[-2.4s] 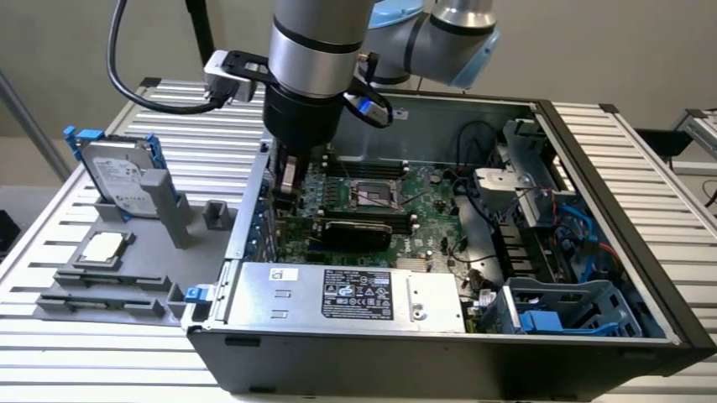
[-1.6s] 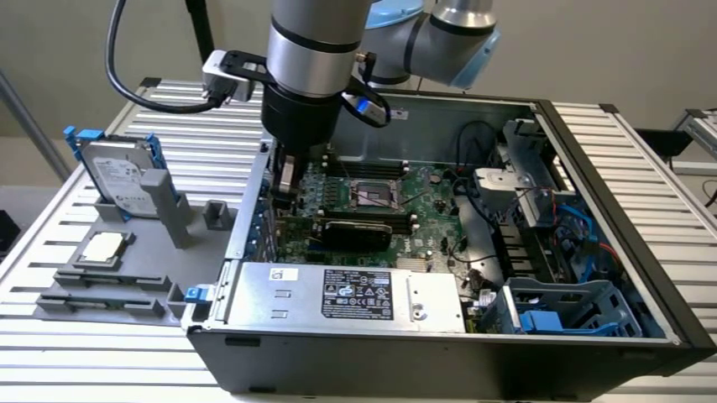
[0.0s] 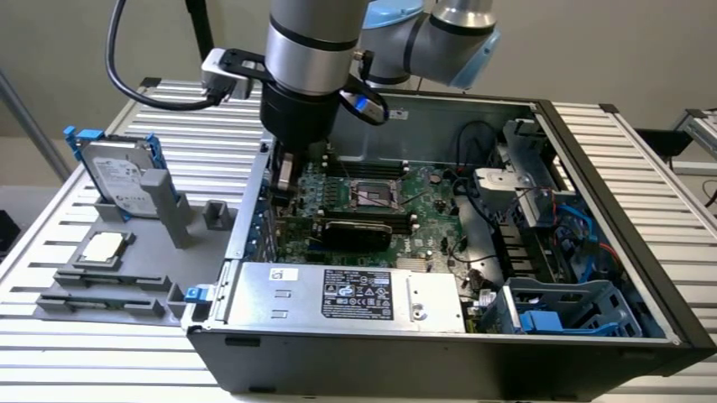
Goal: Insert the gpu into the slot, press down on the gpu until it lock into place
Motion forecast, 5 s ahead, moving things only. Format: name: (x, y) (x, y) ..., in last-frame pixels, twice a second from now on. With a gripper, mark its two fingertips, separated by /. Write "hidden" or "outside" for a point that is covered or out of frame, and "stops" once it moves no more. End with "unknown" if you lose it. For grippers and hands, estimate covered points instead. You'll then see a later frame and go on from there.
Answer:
gripper: (282, 199)/(282, 199) (281, 198)/(281, 199) (280, 198)/(280, 198) (280, 197)/(280, 197) (280, 197)/(280, 197) (280, 197)/(280, 198) (280, 197)/(279, 198) (280, 198)/(279, 198) (280, 196)/(280, 196) (287, 193)/(287, 194) (299, 194)/(299, 194)

